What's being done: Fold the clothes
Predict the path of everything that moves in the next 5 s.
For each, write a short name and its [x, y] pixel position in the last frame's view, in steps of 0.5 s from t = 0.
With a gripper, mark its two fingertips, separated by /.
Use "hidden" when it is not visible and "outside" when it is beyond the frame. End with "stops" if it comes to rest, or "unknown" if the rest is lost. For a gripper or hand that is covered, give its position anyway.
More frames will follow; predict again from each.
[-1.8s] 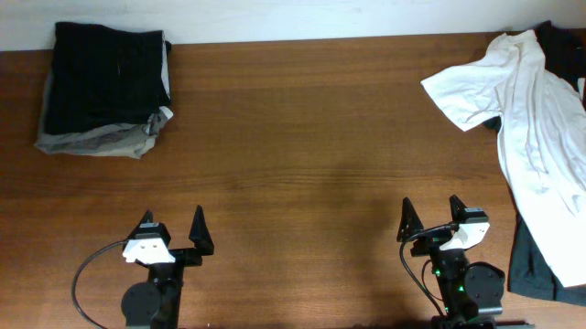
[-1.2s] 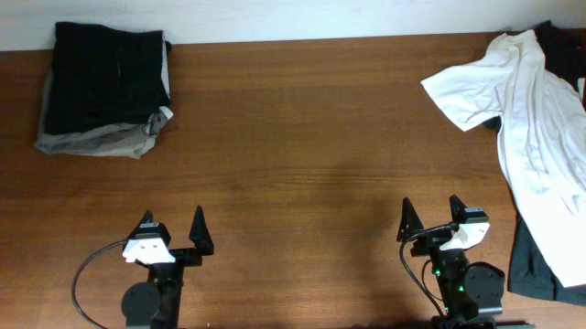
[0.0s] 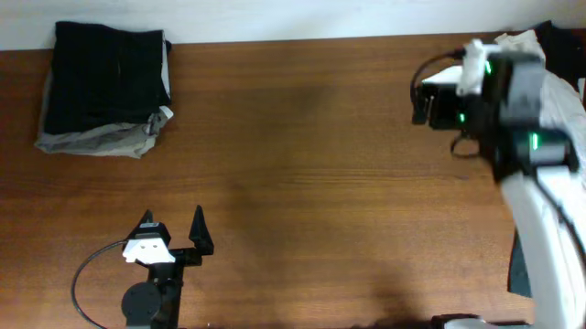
white printed T-shirt: [538, 143] [538, 143] [538, 143] [538, 143] [537, 143] [477, 141] [356, 152] [301, 159] stops
robot's left gripper: [151, 213]/[198, 208] [151, 213]/[198, 208] [151, 213]/[198, 208] [151, 213]/[198, 208] [151, 213]/[198, 208] [151, 213]/[198, 208] [151, 213]/[198, 208] [151, 213]/[198, 208] [151, 213]/[198, 208] [142, 192]/[192, 188] [123, 170]/[169, 160]
robot's right gripper: [416, 92]/[467, 92] [448, 99]/[492, 101] [441, 116]/[478, 120] [446, 122]/[476, 128] [460, 122]/[460, 122] [375, 88]/[375, 88] [179, 167]/[209, 152] [345, 95]/[377, 106] [418, 180]/[461, 196] [389, 237]/[418, 250] [383, 234]/[422, 250]

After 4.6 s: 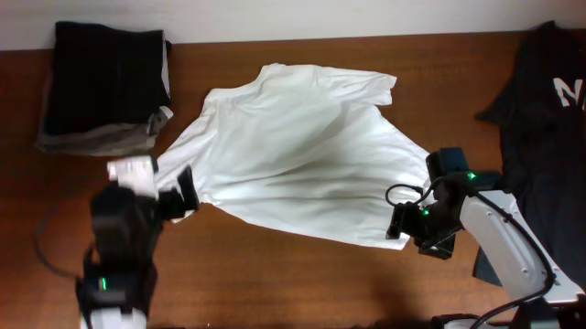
white printed T-shirt: [301, 159] [301, 159] [301, 159] [301, 159] [301, 159] [301, 159] [297, 156] [299, 142] [307, 124] [314, 105] [301, 104]
robot's left gripper: [137, 176]/[188, 171] [118, 174]/[163, 162] [125, 207]/[162, 186] [124, 200]/[150, 186] [127, 190]/[140, 184] [127, 190]/[139, 184] [137, 188]/[137, 188] [122, 135]/[122, 135] [38, 128]/[38, 128] [117, 28]/[117, 28] [157, 81]/[157, 81]
robot's right gripper: [387, 237]/[418, 250] [383, 235]/[422, 251] [383, 235]/[422, 252] [386, 239]/[421, 258] [391, 254]/[430, 278] [384, 233]/[410, 250] [398, 247]/[398, 247] [439, 183]/[439, 183] [545, 137]/[545, 137] [459, 30]/[460, 30] [432, 95]/[465, 111]

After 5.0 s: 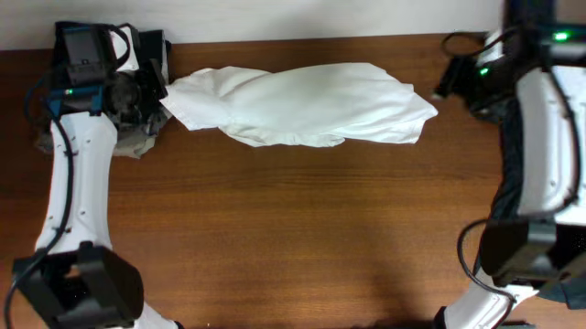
white printed T-shirt: [301, 104] [301, 104] [301, 104] [303, 138] [297, 188] [295, 210] stops
robot's left gripper: [157, 81]/[157, 81] [160, 90]/[160, 90] [161, 93]/[161, 93] [154, 90]/[154, 90] [56, 105]/[56, 105] [188, 121]/[188, 121] [191, 129]/[191, 129] stops
robot's right gripper: [432, 95]/[465, 111] [404, 132]/[424, 141] [408, 142]/[410, 143] [446, 110]/[446, 110] [494, 100]/[494, 100] [399, 123]/[422, 133] [397, 171]/[415, 175] [396, 170]/[413, 173] [402, 173]/[403, 173] [405, 169]/[406, 169] [404, 169]/[407, 170]

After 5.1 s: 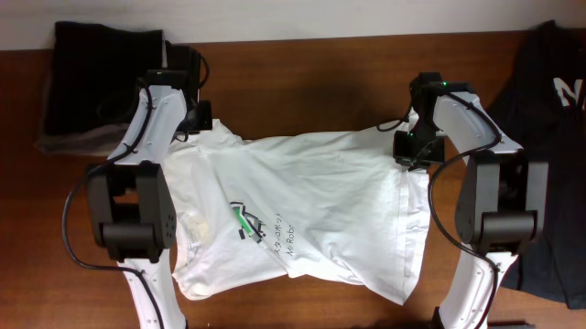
white printed T-shirt: [296, 209] [295, 207] [295, 207] [295, 207] [291, 195] [287, 165] [260, 196] [260, 235] [272, 240] stops
robot's left gripper: [191, 130]/[191, 130] [191, 130]/[191, 130] [191, 130]/[191, 130] [191, 130]/[191, 130] [190, 129]/[190, 129] [129, 76]/[129, 76] [44, 103]/[44, 103] [168, 95]/[168, 95] [171, 108]/[171, 108] stops
robot's right gripper: [404, 169]/[408, 170] [406, 163]/[409, 164] [402, 161]/[411, 162] [404, 166]/[405, 166] [405, 152]/[405, 153] [448, 108]/[448, 108] [478, 89]/[485, 90] [400, 127]/[402, 128] [338, 205]/[349, 206] [331, 213]/[343, 213] [328, 213]/[340, 214]

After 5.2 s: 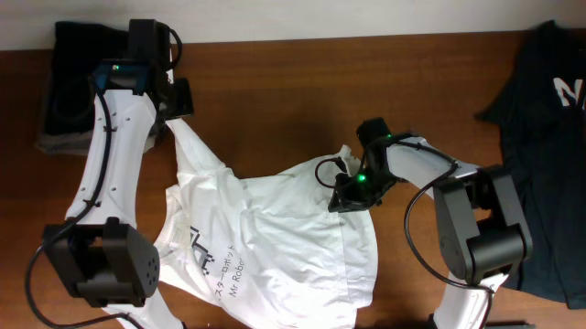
white printed T-shirt: [272, 240] [268, 226] [269, 189] [285, 150] [309, 140] [320, 96] [321, 106] [316, 128] [317, 160] [327, 184] [333, 181]
robot's left gripper: [171, 109]/[171, 109] [171, 109]/[171, 109] [81, 75]/[81, 75] [8, 80]/[8, 80] [80, 6]/[80, 6] outside [180, 113]/[180, 113] [164, 161]/[164, 161] [180, 223]/[180, 223] [181, 227]/[182, 226] [190, 172]/[190, 172]
robot's right gripper: [330, 210]/[335, 211] [330, 200]/[331, 200] [425, 96]/[425, 96] [579, 91]/[579, 91] [534, 31]/[534, 31] outside [453, 114]/[453, 114] [445, 168]/[445, 168] [469, 254]/[469, 254] [465, 251]/[465, 251] [466, 269]/[466, 269]

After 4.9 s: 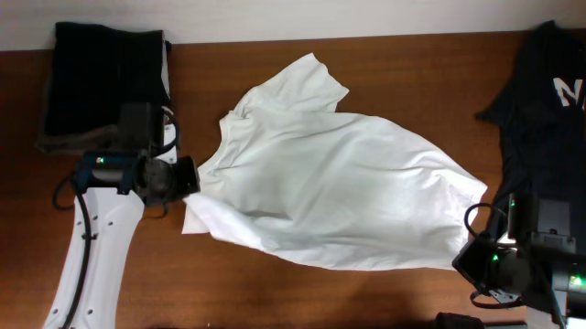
robot's left gripper: [187, 186]/[187, 186] [207, 149]/[207, 149] [211, 130]/[219, 128] [212, 163]/[239, 156] [234, 201]/[256, 198] [230, 198]/[251, 193] [239, 198]/[254, 193] [247, 193]/[247, 193] [265, 174]/[265, 174] [284, 155]/[284, 155] [266, 171]/[303, 170]
robot's right gripper: [465, 265]/[466, 265] [476, 256]/[476, 256] [465, 257]/[472, 266] [451, 223]/[484, 262] [442, 228]/[478, 263] [438, 231]/[474, 265] stops

